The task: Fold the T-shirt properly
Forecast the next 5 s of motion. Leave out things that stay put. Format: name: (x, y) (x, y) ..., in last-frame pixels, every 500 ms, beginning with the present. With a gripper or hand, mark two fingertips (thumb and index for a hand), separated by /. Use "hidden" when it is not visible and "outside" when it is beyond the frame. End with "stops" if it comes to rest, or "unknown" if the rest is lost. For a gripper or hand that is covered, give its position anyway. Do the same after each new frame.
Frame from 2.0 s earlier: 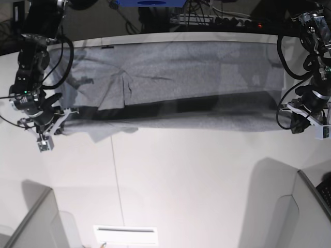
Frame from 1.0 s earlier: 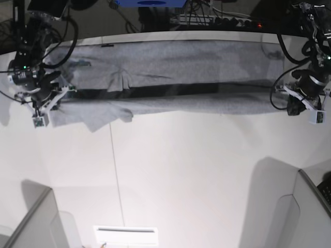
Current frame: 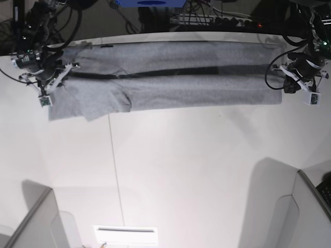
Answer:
robot's left gripper: (287, 91)/(286, 91) (286, 82)/(285, 82) (286, 74)/(283, 74) (307, 83)/(292, 84) (281, 94)/(281, 94) (287, 95)/(287, 95) (288, 89)/(288, 89) (292, 89)/(292, 89) (292, 89)/(291, 89) (290, 89)/(290, 89) (270, 86)/(270, 86)
robot's right gripper: (60, 88)/(60, 88) (60, 83)/(60, 84) (60, 84)/(60, 84) (55, 96)/(45, 96) (49, 117)/(49, 117) (45, 114)/(45, 114) (76, 105)/(61, 107) (80, 97)/(69, 98) (69, 98)/(69, 98) (68, 86)/(67, 86) (68, 96)/(67, 96)

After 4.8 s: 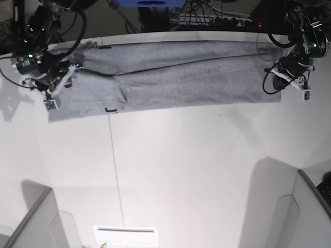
grey printed T-shirt: (162, 76) (165, 90) (167, 101) (167, 107) (167, 107) (167, 107) (169, 107) (179, 106) (180, 105) (167, 105) (158, 105)
robot's left gripper: (276, 88)/(276, 88) (272, 85)/(272, 85) (275, 107)/(275, 107) (305, 114)/(305, 114) (305, 94)/(282, 96) (286, 98)/(267, 102) (276, 98)/(274, 98) (292, 98)/(290, 98) (295, 111)/(293, 111) (255, 109)/(253, 109) (214, 107)/(212, 106)
robot's right gripper: (70, 87)/(62, 89) (76, 91)/(76, 91) (78, 121)/(78, 121) (78, 131)/(78, 131) (98, 117)/(98, 117) (99, 114)/(98, 114) (98, 108)/(98, 108) (85, 104)/(85, 104) (86, 104)/(86, 104) (86, 103)/(86, 104) (87, 101)/(87, 101)

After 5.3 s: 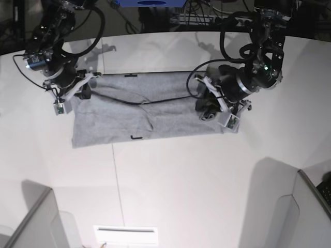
partly eaten apple: hidden hidden hidden hidden hidden hidden hidden (2, 72) (11, 76) stops
human hand: outside outside outside outside outside outside outside (3, 66)/(10, 58) (5, 80)/(22, 63) outside outside
robot's left gripper: (200, 109)/(198, 107) (178, 114)/(176, 113) (177, 111)/(175, 110) (176, 115)/(162, 110) (143, 121)/(127, 111) (199, 103)/(199, 103) (186, 122)/(186, 122) (169, 150)/(169, 150) (272, 121)/(272, 121) (307, 85)/(307, 85) (300, 85)/(300, 85)
robot's right gripper: (87, 101)/(87, 101) (87, 101)/(87, 101) (87, 101)/(87, 101) (87, 101)/(87, 101) (87, 100)/(87, 100) (87, 101)/(87, 101) (86, 102)/(86, 102) (85, 105)/(85, 105) (81, 127)/(64, 127) (71, 132)/(57, 129) (77, 123)/(66, 119)

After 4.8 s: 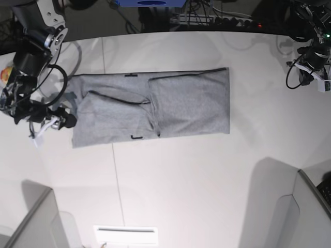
grey printed T-shirt: (151, 105) (151, 105) (152, 105) (153, 103) (162, 104) (174, 105) (183, 105) (191, 104) (194, 102) stops
robot's left gripper: (302, 84)/(302, 84) (285, 89)/(285, 89) (255, 100)/(255, 100) (230, 109)/(229, 109) (230, 107)/(230, 107) (243, 99)/(243, 99) (258, 97)/(258, 97) (275, 89)/(275, 89) (286, 85)/(286, 85) (289, 86)/(289, 86) (303, 87)/(303, 87)
robot's right gripper: (73, 128)/(62, 123) (97, 116)/(85, 115) (97, 115)/(92, 114) (100, 117)/(99, 117) (116, 124)/(115, 124) (149, 124)/(148, 124) (166, 123)/(164, 123) (195, 121)/(194, 122) (207, 112)/(205, 112) (209, 114)/(193, 116) (223, 108)/(206, 114)

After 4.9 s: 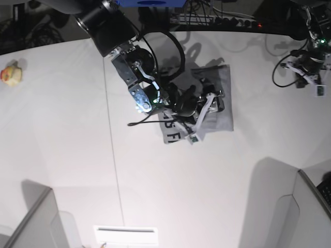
grey printed T-shirt: (194, 102) (197, 100) (197, 100) (197, 100) (197, 100) (194, 98) (184, 94) (175, 93) (167, 92) (160, 92) (158, 92)
robot's left gripper: (294, 86)/(294, 86) (313, 81)/(313, 81) (297, 79)/(296, 79) (279, 96)/(260, 94) (237, 102)/(221, 101) (216, 102)/(210, 101) (198, 105)/(195, 103) (185, 109)/(183, 106) (172, 109)/(172, 105) (156, 109)/(156, 106) (155, 110)/(156, 106)
robot's right gripper: (220, 114)/(203, 118) (249, 93)/(233, 104) (207, 110)/(204, 112) (146, 95)/(145, 95) (146, 88)/(145, 88) (128, 92)/(128, 92) (86, 88)/(86, 88) (66, 76)/(66, 76) (59, 66)/(59, 65) stops

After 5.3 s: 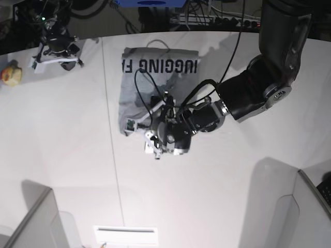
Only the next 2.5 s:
robot's left gripper: (150, 129)/(153, 107) (186, 175)/(183, 169) (239, 122)/(239, 122) (250, 55)/(250, 55) (249, 1)/(249, 1) outside
robot's right gripper: (66, 71)/(66, 71) (62, 75)/(62, 75) (73, 72)/(73, 72) (74, 32)/(74, 32) outside outside

